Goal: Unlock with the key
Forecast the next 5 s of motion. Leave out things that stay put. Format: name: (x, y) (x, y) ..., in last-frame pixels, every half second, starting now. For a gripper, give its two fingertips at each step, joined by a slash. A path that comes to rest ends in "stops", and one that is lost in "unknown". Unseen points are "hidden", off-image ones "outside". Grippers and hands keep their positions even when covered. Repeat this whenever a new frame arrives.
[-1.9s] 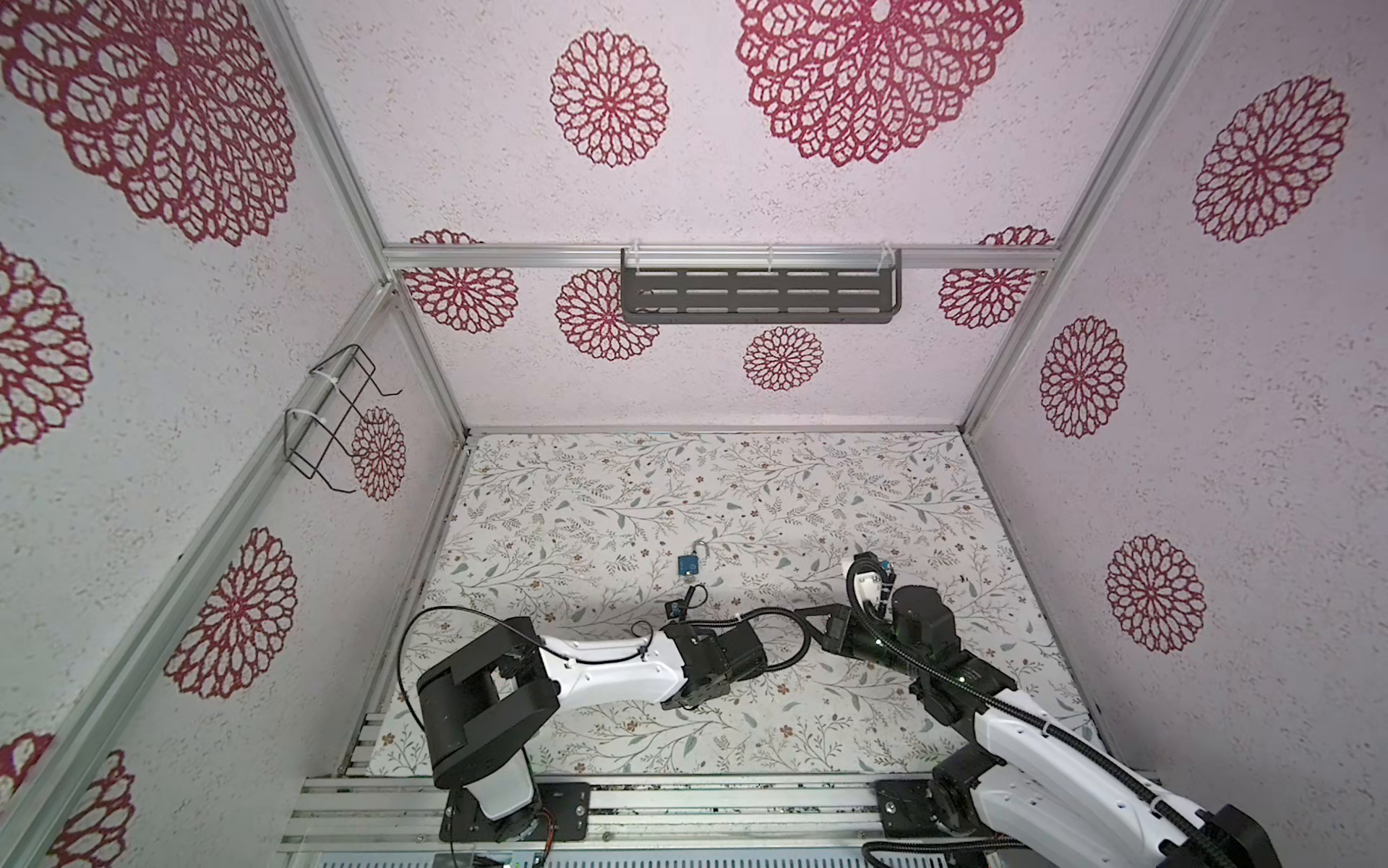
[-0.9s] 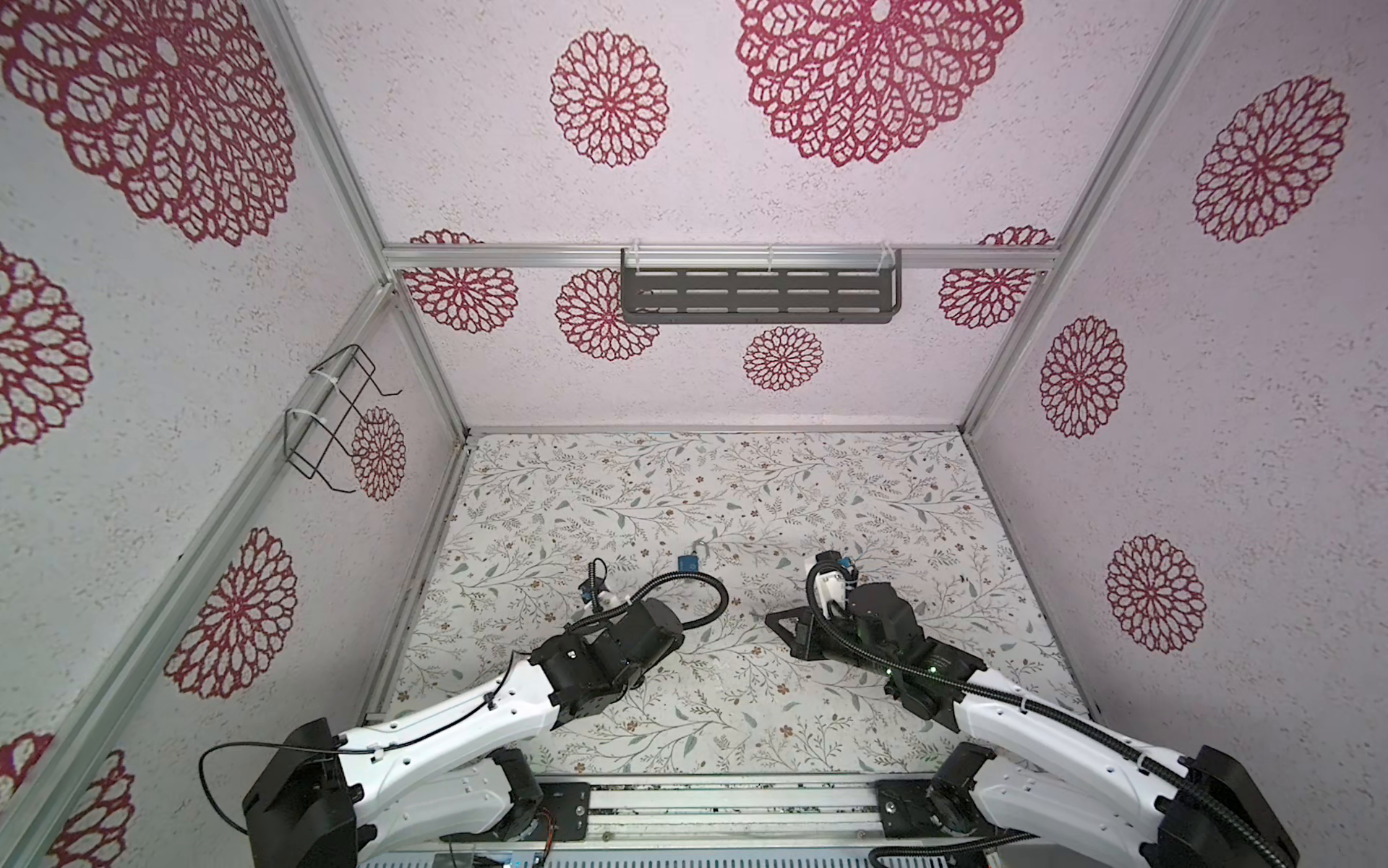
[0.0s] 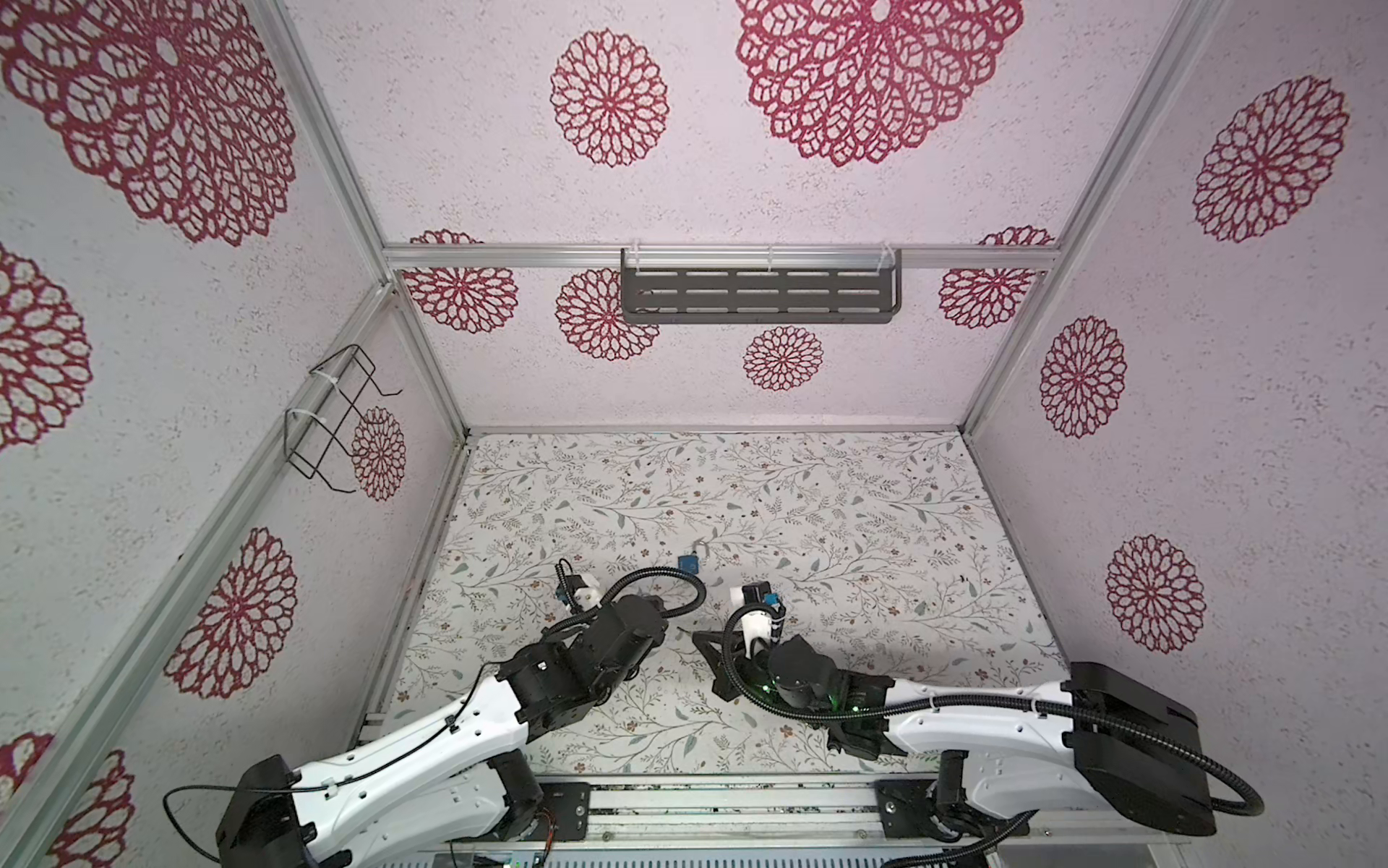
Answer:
small silver key: (687, 631) (677, 627) (676, 623) (677, 622) (683, 620) (683, 618) (681, 618) (679, 618) (672, 610) stops
robot's right gripper: (695, 638)/(697, 637) (685, 635)/(687, 634) (684, 630)/(686, 629) (683, 627)/(685, 627) (698, 633)/(700, 632) (690, 624)/(692, 623) (689, 623)/(691, 623) (686, 623)/(688, 622) (678, 616)/(681, 615) (678, 613)/(680, 612) (683, 604)/(685, 603)

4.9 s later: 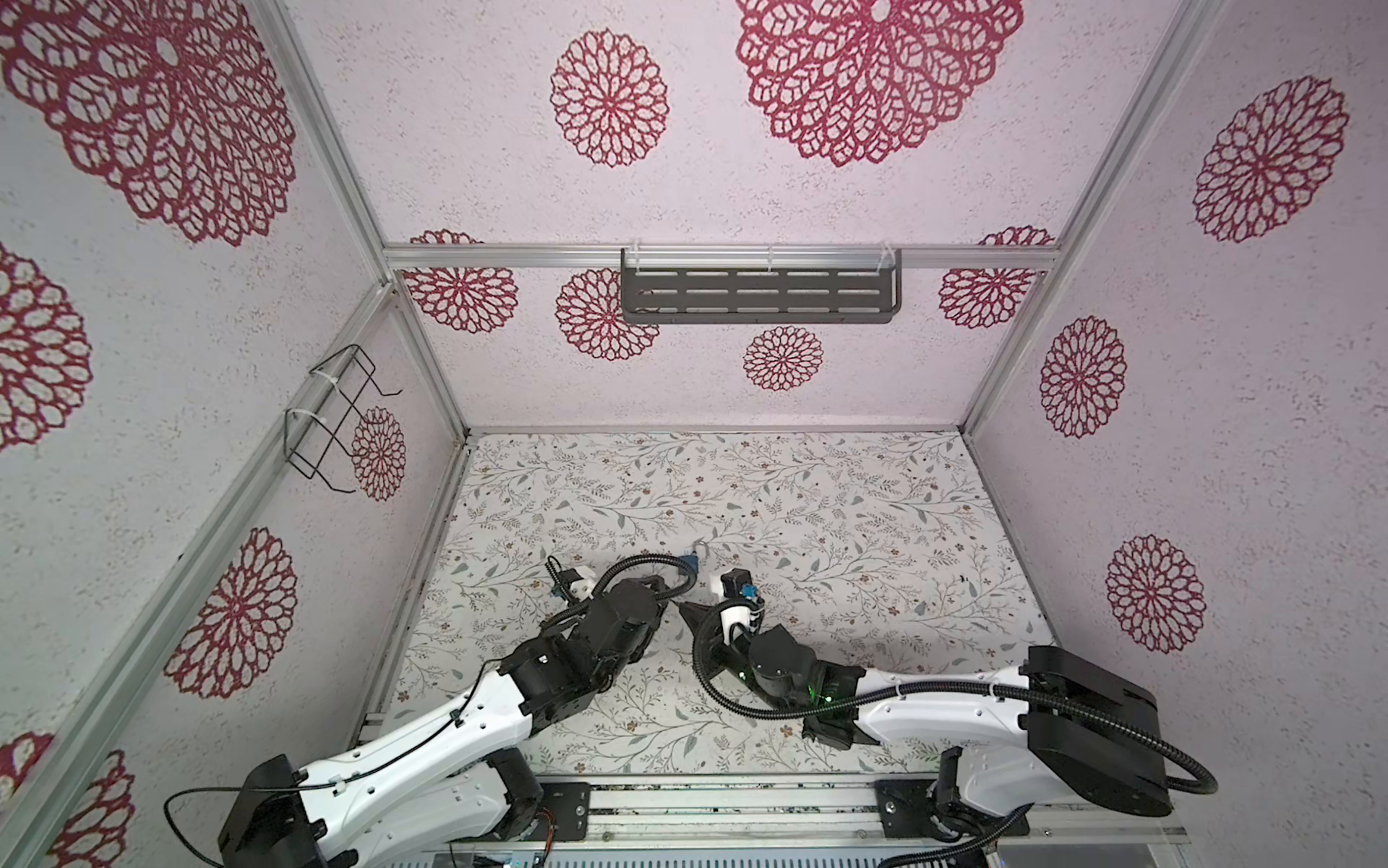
robot's right gripper: (683, 606)/(684, 605) (685, 605)/(687, 604) (692, 608)/(694, 607) (692, 610)/(694, 610) (685, 601)/(686, 600) (683, 598)/(685, 597) (680, 592)/(682, 591) (676, 591)/(678, 590) (675, 581)/(676, 581) stops

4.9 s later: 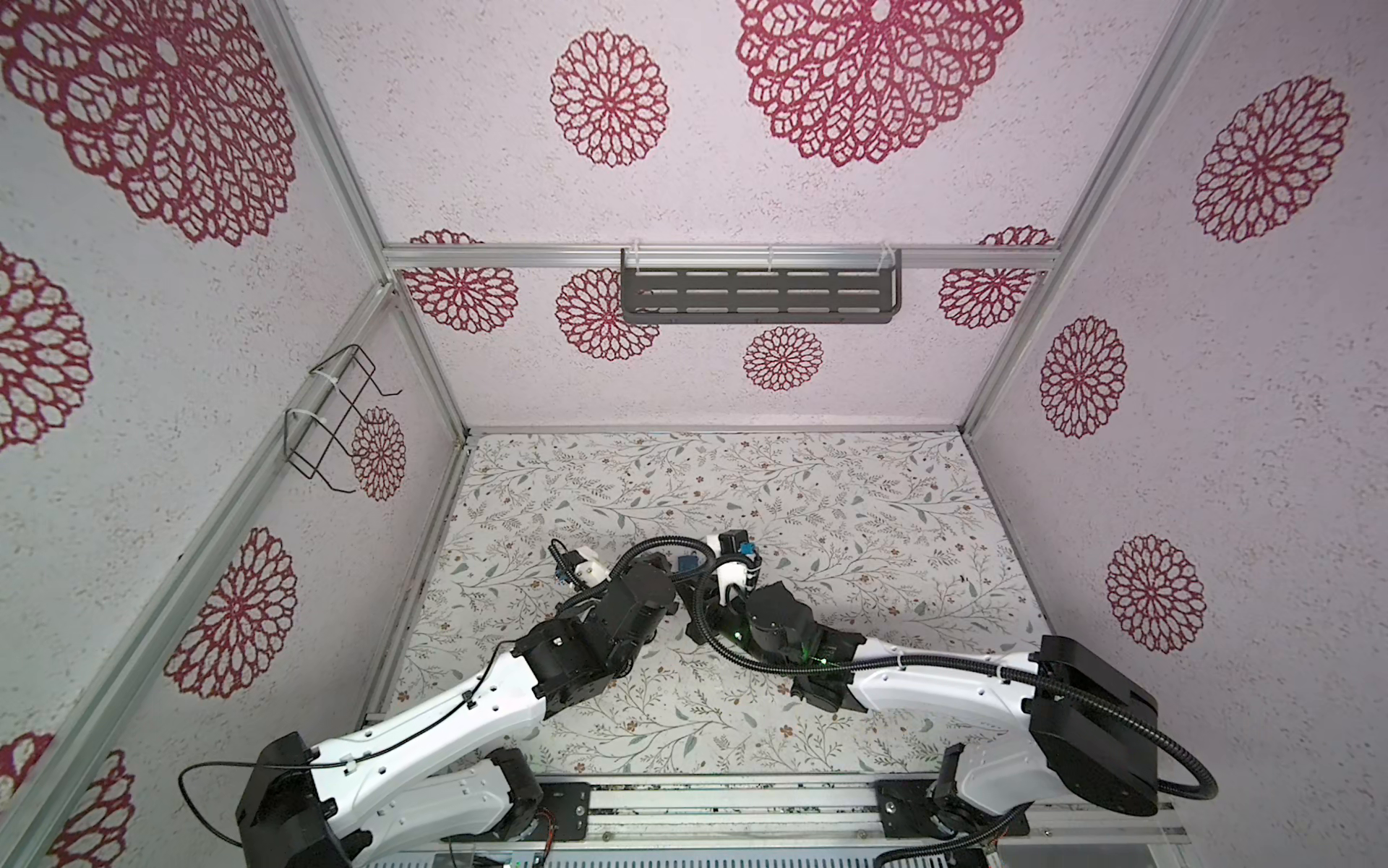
robot's left gripper: (659, 578)/(667, 561) (660, 578)/(668, 561) (661, 575)/(669, 559) (665, 586)/(672, 569) (664, 587)/(671, 570) (663, 586)/(669, 570) (647, 584)/(656, 568) (630, 586)/(647, 575) (671, 605)/(692, 607) (699, 615)/(719, 623) (708, 611)/(727, 620)
robot's right gripper: (671, 579)/(672, 578) (670, 579)/(672, 578) (672, 577)/(674, 576) (678, 584)/(680, 584) (679, 584)/(680, 584) (679, 583)/(680, 584) (670, 584)/(672, 585) (683, 580)/(698, 580) (715, 594)/(741, 589) (719, 588)/(751, 577) (714, 588)/(750, 572)

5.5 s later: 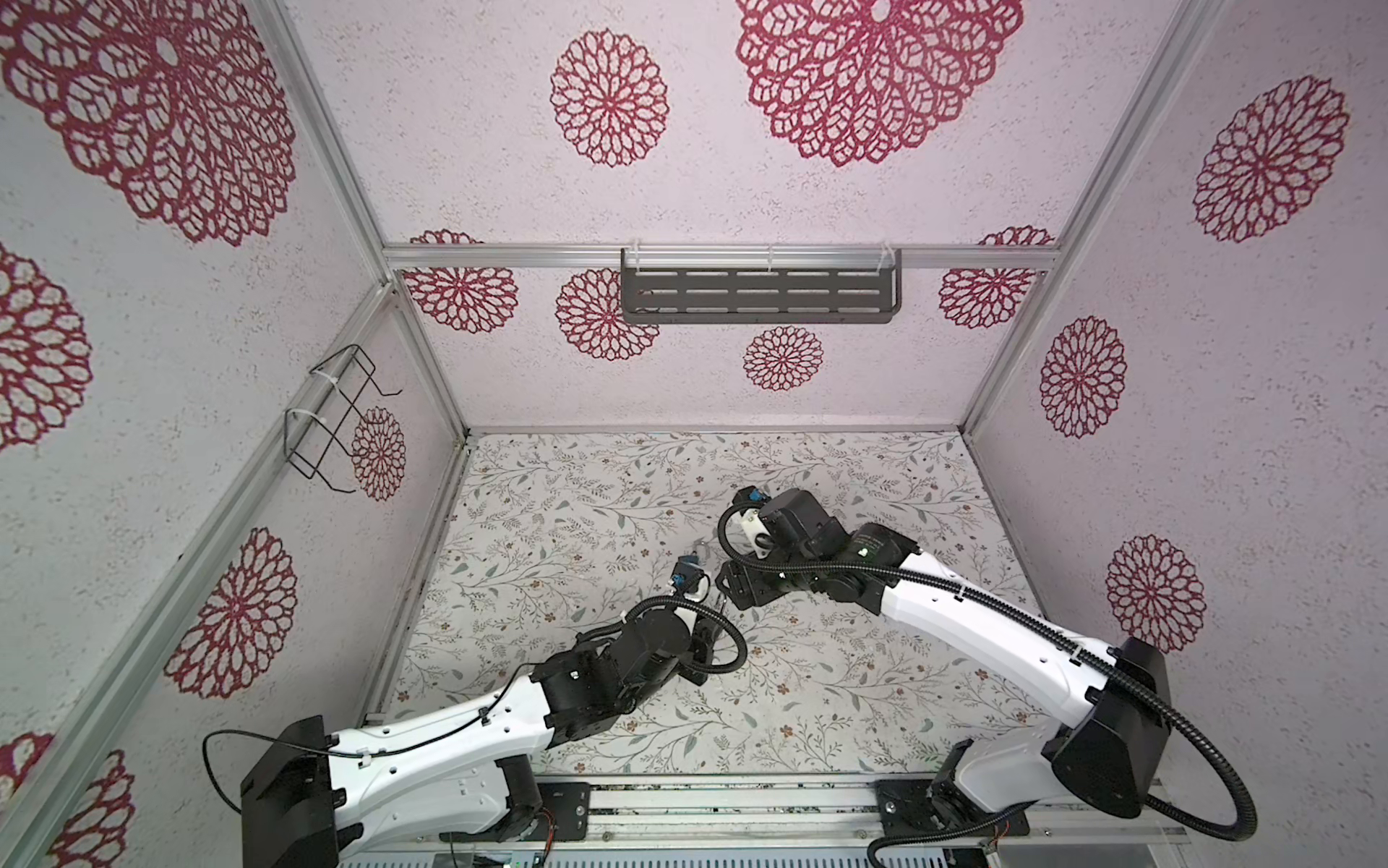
robot's left gripper: (705, 613)/(724, 623) (702, 614)/(720, 624) (702, 615)/(720, 625) (699, 612)/(717, 623) (699, 612)/(717, 623) (698, 611)/(717, 622) (696, 610)/(715, 620) (695, 609)/(713, 620) (690, 607)/(709, 617) (695, 623)/(716, 626) (676, 636)/(695, 635)
robot's right gripper: (719, 583)/(758, 566) (727, 588)/(764, 567) (717, 587)/(753, 564) (720, 590)/(754, 568) (723, 590)/(756, 566) (718, 589)/(751, 566) (710, 584)/(741, 561) (714, 584)/(747, 563) (728, 585)/(761, 565) (777, 587)/(813, 581) (792, 597)/(828, 599)

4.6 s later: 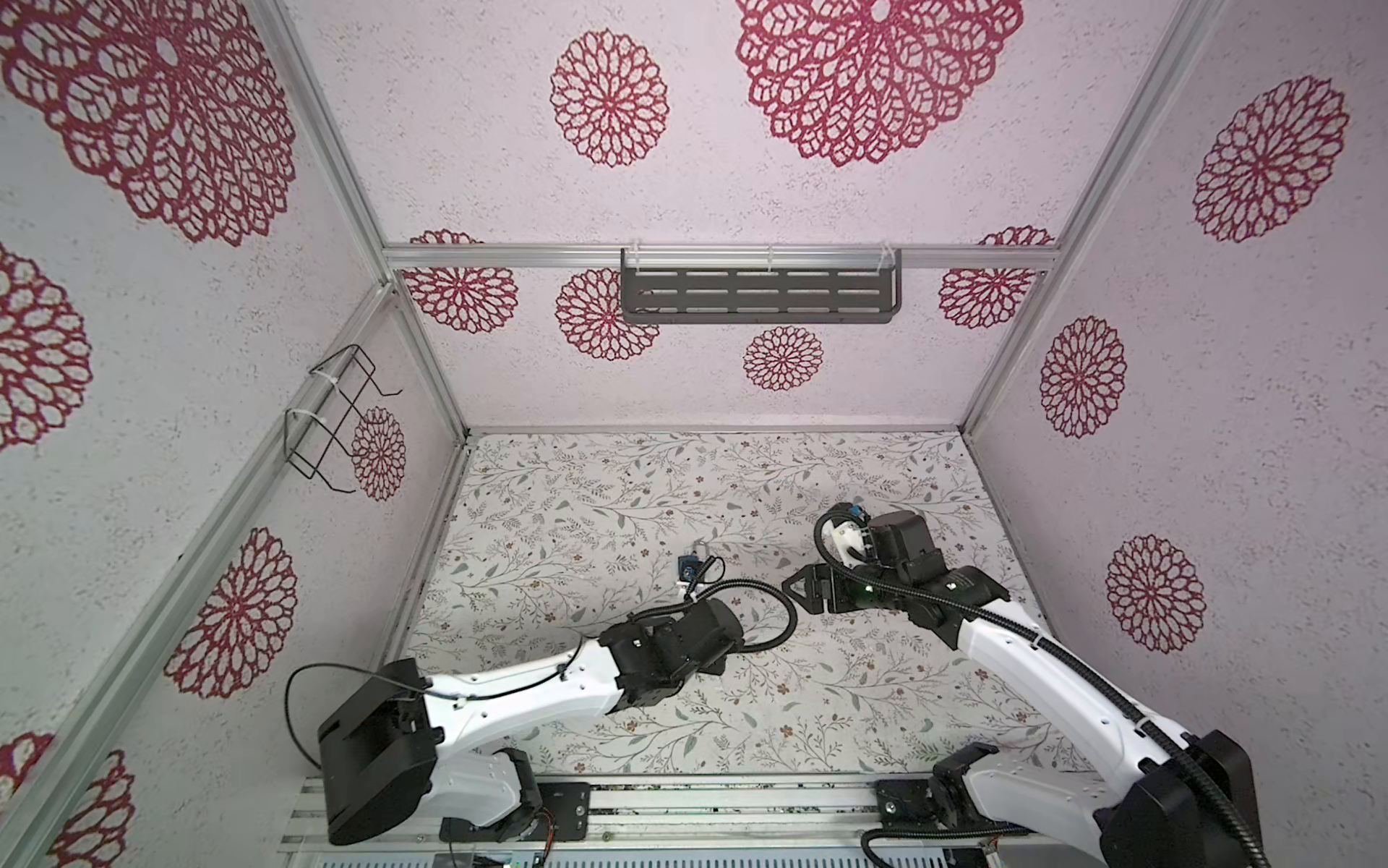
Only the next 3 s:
robot's left gripper: (696, 627)/(716, 629) (676, 635)/(695, 634) (681, 639)/(700, 638) (651, 621)/(706, 613) (465, 560)/(517, 525) (475, 566)/(529, 549) (464, 544)/(518, 525)
robot's right gripper: (783, 587)/(820, 583) (793, 599)/(829, 600) (795, 593)/(831, 595) (815, 574)/(860, 578) (929, 563)/(986, 588) (902, 552)/(956, 564) (892, 551)/(947, 558)

